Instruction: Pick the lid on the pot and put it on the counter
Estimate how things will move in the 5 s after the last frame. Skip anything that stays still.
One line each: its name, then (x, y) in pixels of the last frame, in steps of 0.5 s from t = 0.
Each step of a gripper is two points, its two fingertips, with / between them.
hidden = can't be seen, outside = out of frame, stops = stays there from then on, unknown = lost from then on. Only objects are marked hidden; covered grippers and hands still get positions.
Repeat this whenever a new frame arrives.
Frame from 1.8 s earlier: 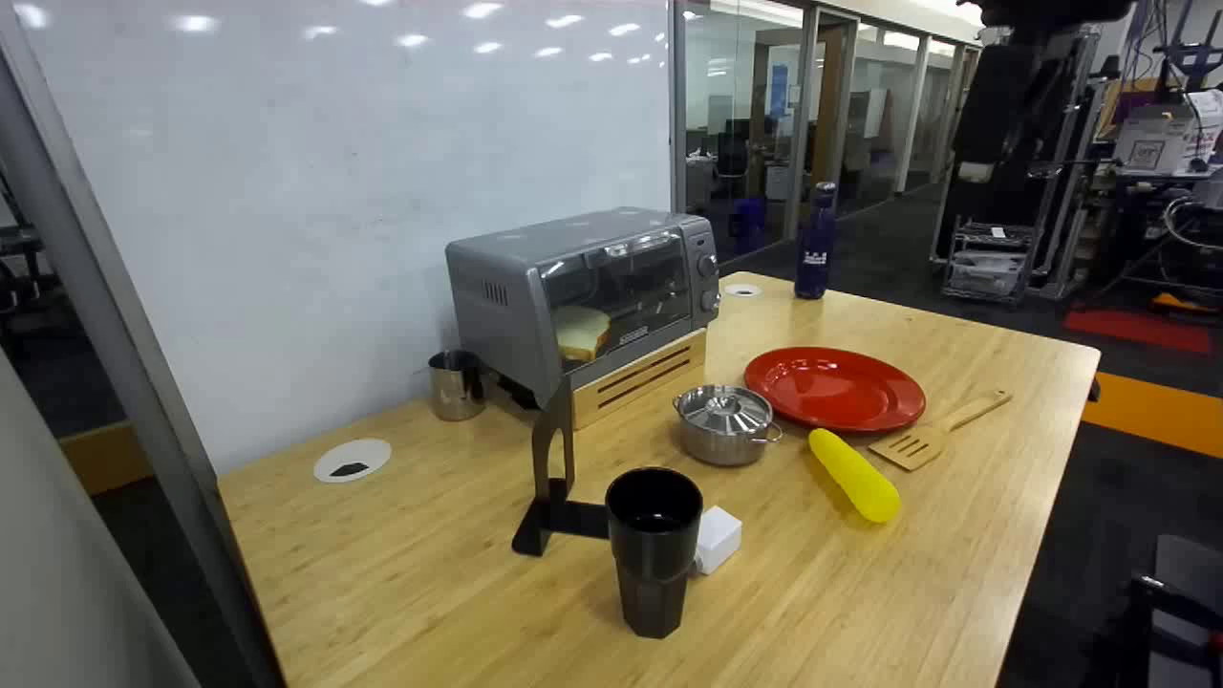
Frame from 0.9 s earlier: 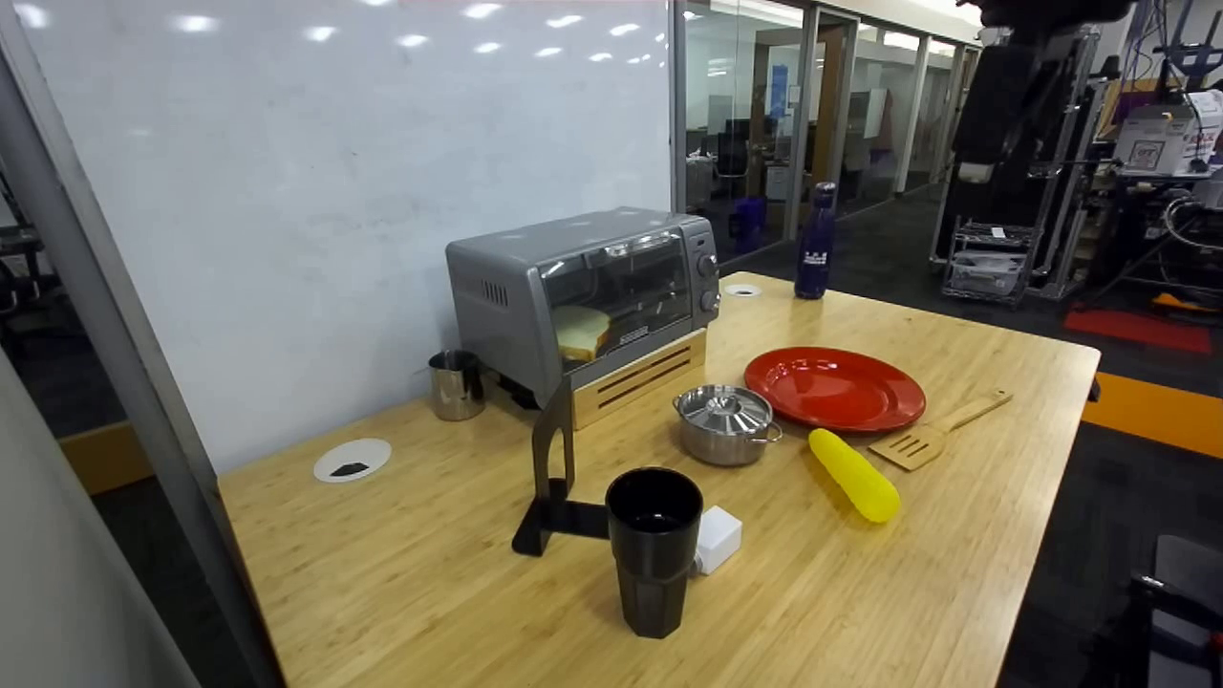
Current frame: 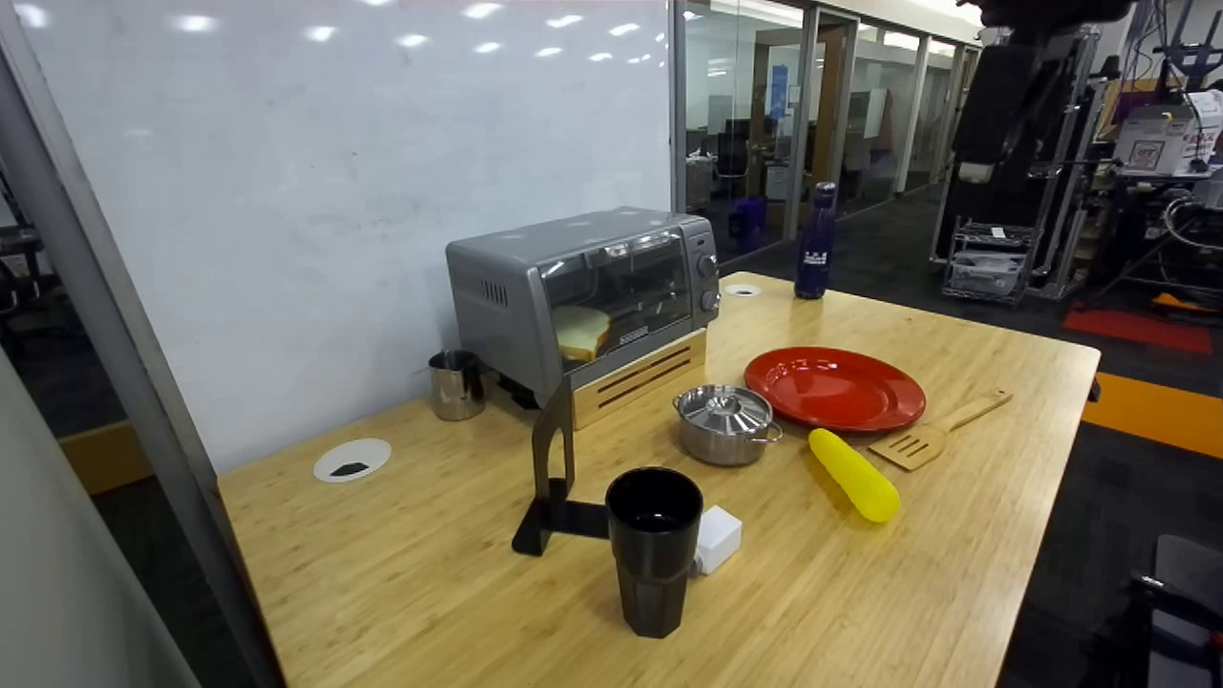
gripper: (999, 186)/(966, 211) (999, 186)/(966, 211) (944, 195)/(931, 212) (866, 234)/(881, 254) (772, 264)/(799, 286) (768, 262)/(797, 285) (742, 269)/(773, 292) (693, 309)/(739, 326) (711, 314)/(768, 324) (706, 337)/(761, 352) (697, 360)/(752, 378)

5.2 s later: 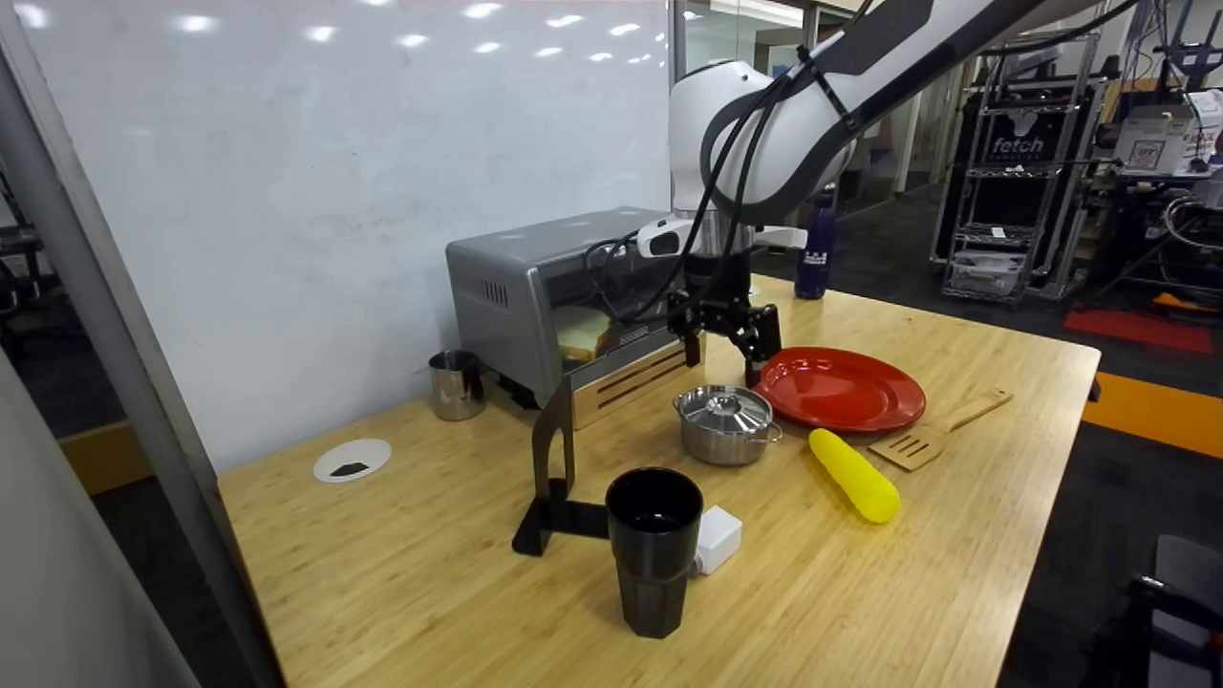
steel pot lid: (724, 409) (724, 409) (724, 409) (724, 409) (742, 383) (776, 333) (810, 284) (847, 271) (884, 282) (906, 299) (914, 322)
gripper: (694, 365)/(750, 383) (694, 378)/(750, 399) (703, 391)/(752, 411) (713, 400)/(732, 409) (720, 383)/(721, 384) (748, 288)/(750, 289) (800, 246)/(801, 246) (844, 266)/(845, 267) (882, 269)/(883, 269) (909, 300)/(910, 301) (925, 331)/(926, 332)

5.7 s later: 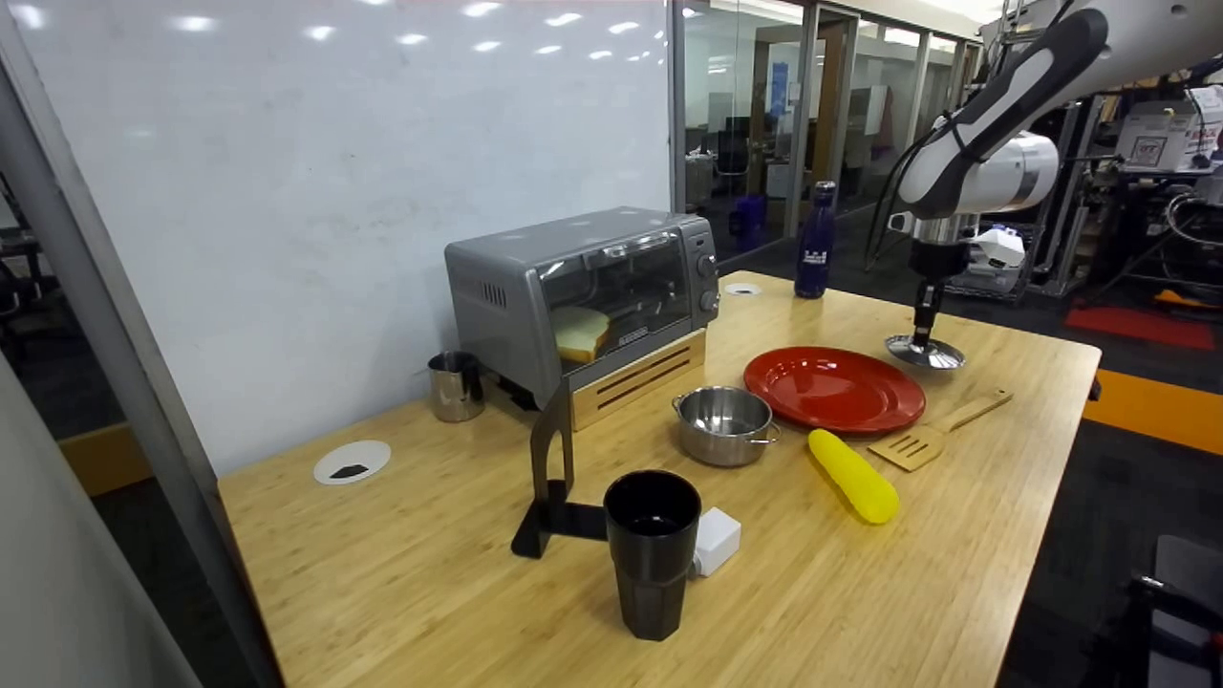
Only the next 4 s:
gripper: (921, 343)/(921, 343) (902, 345)/(902, 346) (903, 346)/(903, 346) (913, 347)/(913, 348) (909, 354)/(908, 359) (901, 333)/(900, 346) (834, 263)/(852, 278) (714, 269)/(736, 293) (681, 287)/(687, 316)

